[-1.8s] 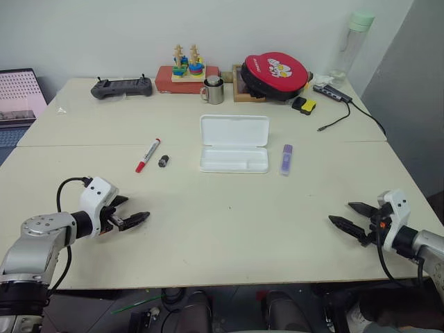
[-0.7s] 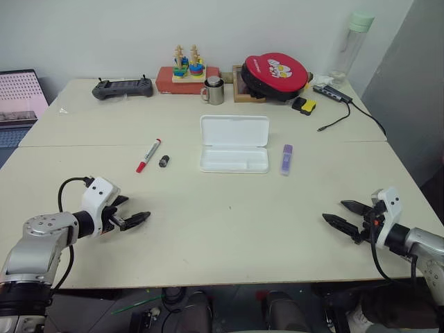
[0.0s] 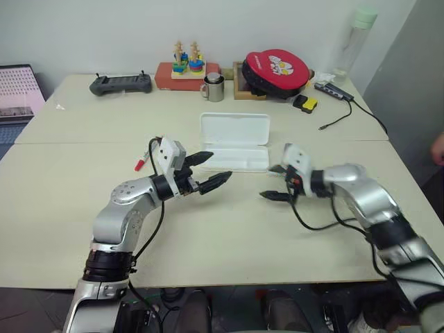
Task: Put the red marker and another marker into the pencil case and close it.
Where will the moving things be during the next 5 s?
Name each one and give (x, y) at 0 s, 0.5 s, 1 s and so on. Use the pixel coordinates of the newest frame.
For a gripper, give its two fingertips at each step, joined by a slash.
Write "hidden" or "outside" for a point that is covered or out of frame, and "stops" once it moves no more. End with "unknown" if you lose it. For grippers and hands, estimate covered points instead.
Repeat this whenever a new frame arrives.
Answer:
white plastic pencil case: (234, 144) (237, 144) (240, 143) (232, 154) (217, 170) stops
red and white marker: (148, 155) (147, 154) (146, 154) (146, 153) (146, 153) (146, 153) (146, 153) (146, 153) (143, 154) (139, 155) (187, 146)
left gripper: (214, 153)/(232, 172) (208, 153)/(227, 171) (202, 153)/(222, 170) (198, 154)/(218, 171) (197, 162)/(216, 180) (170, 166)/(191, 180) (140, 163)/(165, 170) (133, 160)/(159, 163) (135, 159)/(153, 161) (137, 161)/(143, 162) (180, 151)/(185, 156)
right gripper: (268, 169)/(259, 194) (261, 169)/(255, 186) (255, 169)/(251, 179) (246, 180)/(245, 186) (237, 196)/(236, 201) (230, 182)/(229, 195) (228, 147)/(219, 172) (230, 128)/(215, 158) (233, 123)/(217, 153) (236, 118)/(220, 150) (261, 117)/(247, 150)

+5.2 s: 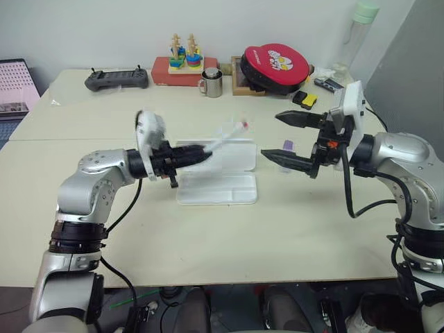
red and white marker: (219, 142) (228, 170) (227, 185) (227, 185) (227, 185) (225, 186) (221, 186) (225, 185) stops
purple marker: (286, 155) (286, 155) (286, 155) (286, 155) (286, 155) (283, 145) (254, 121) (207, 194) stops
left gripper: (207, 147)/(212, 153) (219, 169)/(223, 176) (221, 172)/(222, 190) (237, 147)/(247, 170) (244, 135)/(258, 160) (236, 137)/(250, 162) (198, 154)/(210, 180) (160, 186)/(171, 210) (163, 186)/(176, 209) (166, 183)/(179, 207) (169, 178)/(185, 200)
right gripper: (275, 117)/(261, 151) (275, 141)/(260, 175) (277, 145)/(261, 176) (289, 156)/(271, 168) (290, 157)/(274, 160) (289, 150)/(280, 153) (265, 125)/(254, 134) (216, 189)/(213, 202) (214, 187)/(212, 200) (214, 182)/(211, 198) (212, 171)/(207, 200)

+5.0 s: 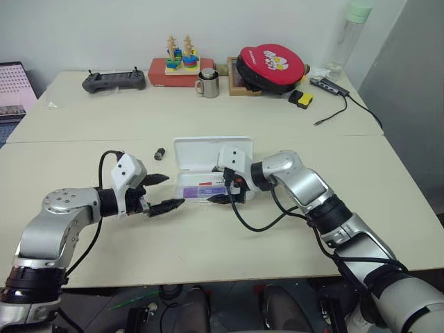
small black cylindrical item: (160, 154) (164, 153) (164, 153) (165, 153) (166, 153) (199, 168) (233, 183) (248, 189) (248, 191) (243, 191) (248, 191)
left gripper: (169, 178)/(185, 200) (141, 158)/(166, 164) (155, 155)/(180, 161) (158, 153)/(175, 158) (162, 152)/(170, 155) (196, 166)/(203, 171) (230, 180)/(235, 186) (245, 183)/(250, 193) (246, 180)/(253, 198) (217, 159)/(232, 180) (178, 155)/(196, 171)
right gripper: (212, 171)/(207, 200) (214, 137)/(202, 169) (216, 130)/(202, 160) (220, 127)/(205, 158) (223, 126)/(207, 156) (243, 141)/(227, 171) (263, 156)/(247, 185) (272, 161)/(256, 189) (273, 160)/(256, 188) (264, 120)/(248, 145) (243, 113)/(233, 124)

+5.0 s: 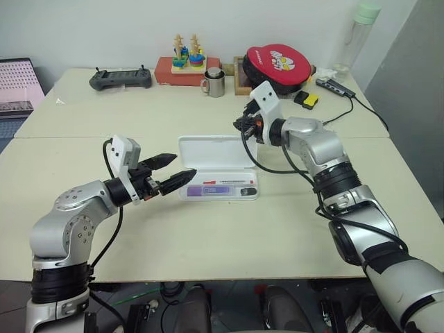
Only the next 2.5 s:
white plastic pencil case: (219, 168) (216, 166) (216, 169) (210, 176) (208, 185) (210, 185)
red and white marker: (228, 182) (225, 176) (225, 175) (219, 176) hidden hidden
left gripper: (178, 155)/(196, 171) (173, 144)/(194, 160) (174, 143)/(194, 159) (173, 150)/(194, 166) (178, 163)/(195, 182) (163, 161)/(185, 171)
right gripper: (243, 113)/(233, 124) (234, 123)/(231, 130) (233, 122)/(231, 128) (220, 137)/(218, 142) (213, 176)/(211, 180) (221, 166)/(219, 169)

